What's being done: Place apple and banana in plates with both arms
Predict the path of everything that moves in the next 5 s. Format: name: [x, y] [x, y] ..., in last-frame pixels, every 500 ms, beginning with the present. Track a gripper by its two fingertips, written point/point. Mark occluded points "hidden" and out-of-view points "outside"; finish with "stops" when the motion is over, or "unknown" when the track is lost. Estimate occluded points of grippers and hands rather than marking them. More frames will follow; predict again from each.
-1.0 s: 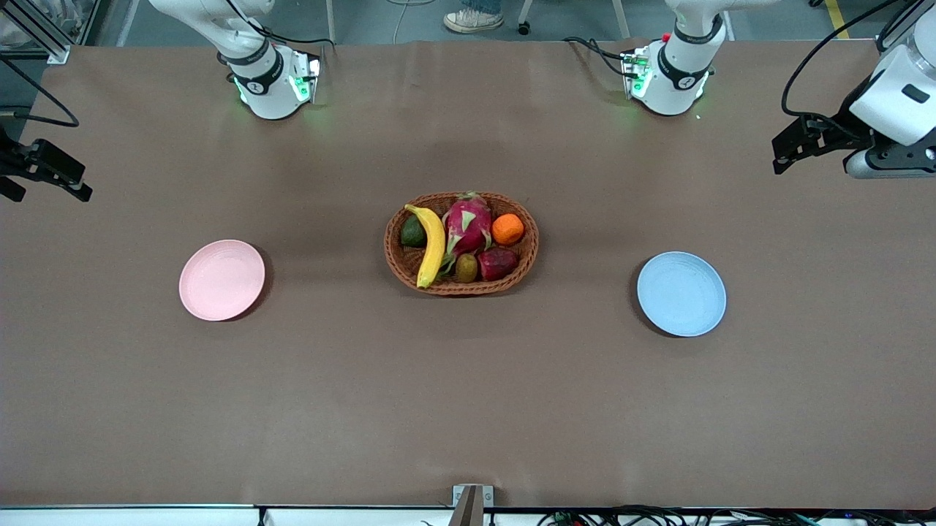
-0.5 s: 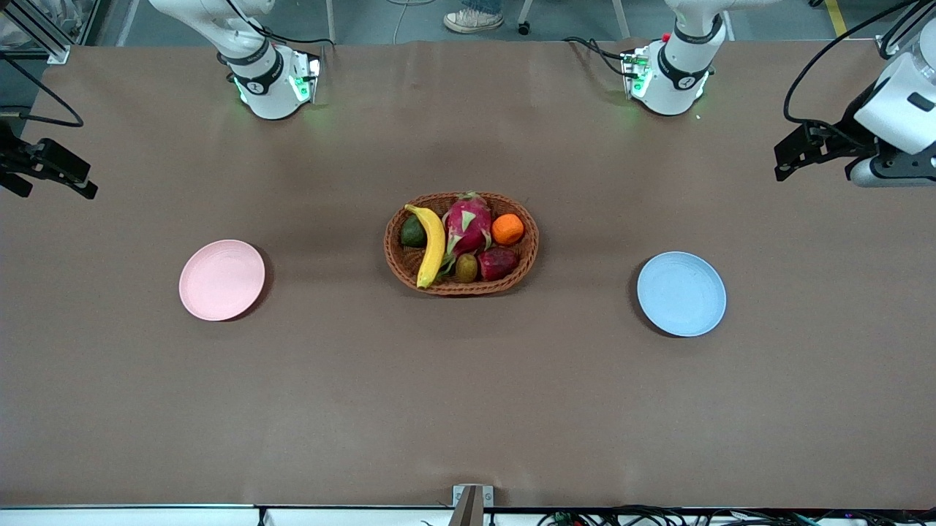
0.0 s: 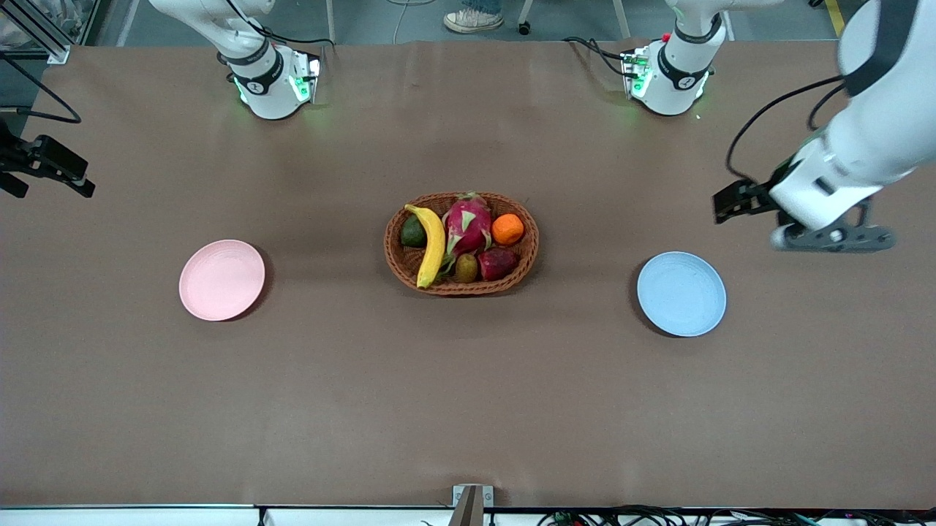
yellow banana: [430, 244] [430, 244] [430, 244] [430, 244] [430, 244] [430, 244] [430, 244] [430, 244] [430, 244] [428, 241] [375, 254]
red apple: [497, 263] [497, 263] [497, 263] [497, 263] [497, 263] hidden hidden hidden hidden [524, 259] [583, 269]
robot's left gripper: [719, 219]/[776, 220] [598, 252]/[647, 245] [515, 264]/[556, 252] [490, 271]/[527, 256] [486, 276]/[521, 261] [482, 273]/[518, 259] [478, 269]/[513, 254] [479, 264]/[509, 252] [477, 266]/[507, 254] [521, 263]/[554, 247] [611, 289]/[642, 270]
robot's right gripper: [28, 193]/[90, 192] [125, 218]/[181, 209] [276, 245]/[320, 227] [362, 247]/[401, 233] [384, 256]/[418, 246] [403, 265]/[437, 258] [411, 263]/[442, 258] [415, 261]/[443, 257] [417, 262]/[442, 258] [419, 261]/[443, 257] [425, 261]/[442, 258]

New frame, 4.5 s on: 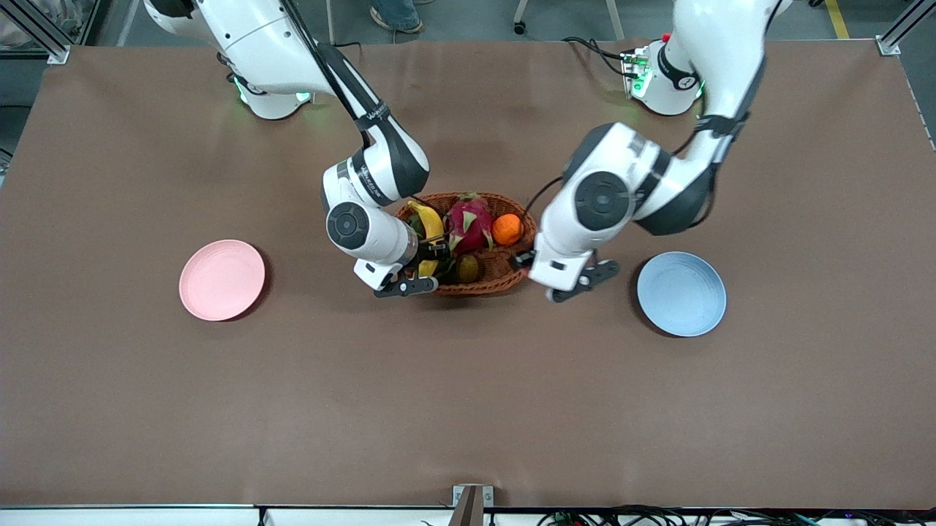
yellow banana: [429, 241] [375, 254] [322, 266] [271, 276] [228, 277] [211, 275] [214, 269] [217, 264] [210, 271] stops
red apple: [524, 259] [582, 269] [641, 280] [689, 291] [700, 303] stops
robot's left gripper: [520, 263]/[554, 247] [610, 289]/[642, 270] [669, 291]/[700, 275] [675, 293]/[705, 278] [689, 302]/[725, 283] [736, 300]/[779, 280] [785, 258]/[841, 248] [798, 215]/[862, 212] [780, 188]/[842, 185] [779, 183]/[840, 180] [777, 179]/[840, 178]
robot's right gripper: [419, 261]/[443, 257] [425, 261]/[442, 258] [378, 275]/[397, 273] [255, 292]/[275, 291] [197, 286]/[216, 285] [208, 285]/[227, 283] [212, 281]/[232, 278] [167, 284]/[211, 279] [96, 273]/[152, 270] [45, 261]/[109, 259] [15, 256]/[82, 256]

